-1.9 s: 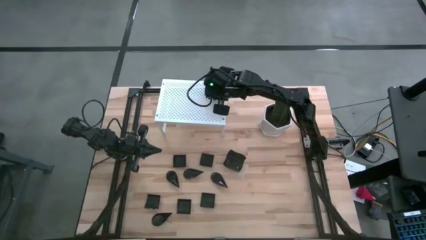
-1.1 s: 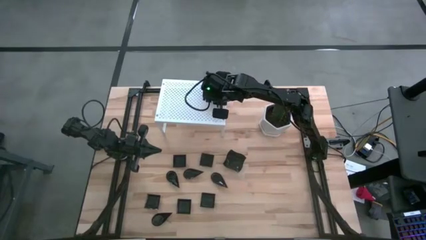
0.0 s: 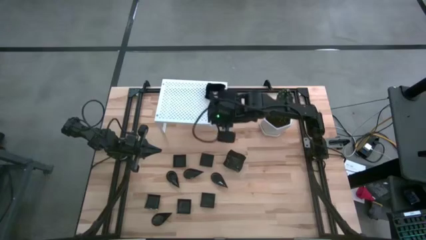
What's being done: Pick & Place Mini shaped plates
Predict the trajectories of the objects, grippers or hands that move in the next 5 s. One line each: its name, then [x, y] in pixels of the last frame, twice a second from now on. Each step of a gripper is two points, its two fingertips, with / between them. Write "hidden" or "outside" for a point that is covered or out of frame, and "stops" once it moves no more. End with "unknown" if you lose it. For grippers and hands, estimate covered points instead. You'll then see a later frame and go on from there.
robot's right gripper: [217, 118]/[218, 117] [218, 139]/[218, 139] [224, 154]/[224, 154] [231, 162]/[231, 162] [227, 172]/[229, 168] [228, 173]/[230, 169] [228, 174]/[230, 170] [230, 173]/[232, 170] [227, 172]/[229, 170] [228, 171]/[230, 167] [230, 169]/[231, 167]

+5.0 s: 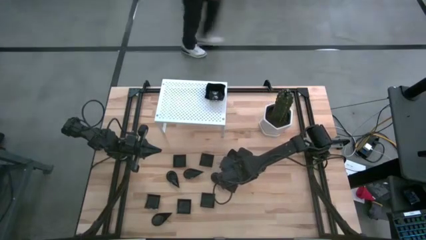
black wavy-edged square dish: [234, 159] [230, 148] [227, 136] [223, 118] [219, 96] [214, 87] [214, 89] stops
robot's right gripper: [230, 169]/[231, 167] [227, 167]/[227, 167] [227, 152]/[227, 152] [223, 125]/[223, 125] [219, 101]/[219, 101] [214, 93]/[214, 93] [213, 96]/[213, 96] [213, 97]/[213, 95] [214, 105]/[215, 103] [219, 145]/[219, 145] [232, 184]/[232, 184]

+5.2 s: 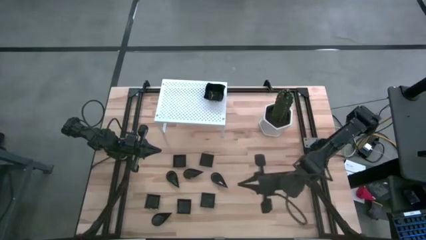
robot's left gripper: [161, 151]/[161, 151] [161, 151]/[161, 151] [158, 143]/[158, 143] [172, 146]/[172, 150] [185, 152]/[186, 159] [192, 158]/[193, 166] [192, 162]/[193, 169] [193, 173]/[193, 179] [197, 179]/[198, 185] [195, 178]/[196, 183] [194, 176]/[195, 181]
robot's right gripper: [239, 186]/[239, 186] [257, 180]/[257, 180] [270, 166]/[270, 166] [278, 159]/[278, 159] [278, 158]/[278, 158] [280, 173]/[280, 173] [278, 169]/[278, 169] stops

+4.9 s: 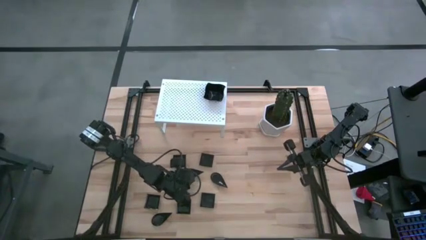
black teardrop dish: [192, 173] [192, 173] [193, 173] [192, 163] [191, 154] [188, 143] [184, 125] [195, 111] [208, 110] stops
robot's left gripper: [194, 176]/[195, 181] [194, 178]/[194, 179] [194, 179]/[194, 179] [197, 177]/[197, 177] [190, 161]/[190, 161] [188, 149]/[188, 149] [183, 126]/[183, 126] [196, 116]/[196, 116] [209, 114]/[209, 114] stops

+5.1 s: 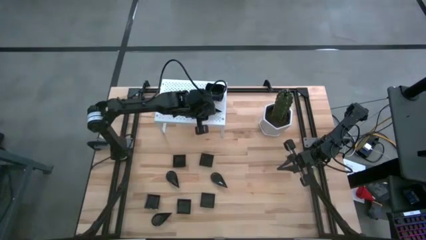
robot's left gripper: [209, 114]/[209, 114] [210, 111]/[210, 115] [209, 123]/[209, 128] [215, 159]/[214, 164] [213, 174]/[211, 178] [219, 182]/[217, 187] [218, 183]/[217, 187] [218, 182]/[217, 186] [218, 181]/[217, 185] stops

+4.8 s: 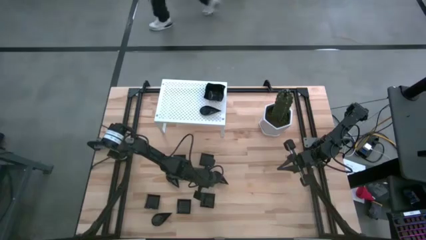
black teardrop dish: [219, 178] [218, 175] [210, 145] [203, 113] [208, 108] stops
robot's left gripper: [218, 182]/[218, 182] [218, 181]/[218, 181] [209, 148]/[209, 148] [204, 116]/[204, 116] [208, 111]/[208, 111] [209, 111]/[209, 111] [208, 111]/[209, 113] [207, 114]/[208, 118] [198, 145]/[198, 149] [181, 172]/[180, 177] [174, 181]/[173, 185]

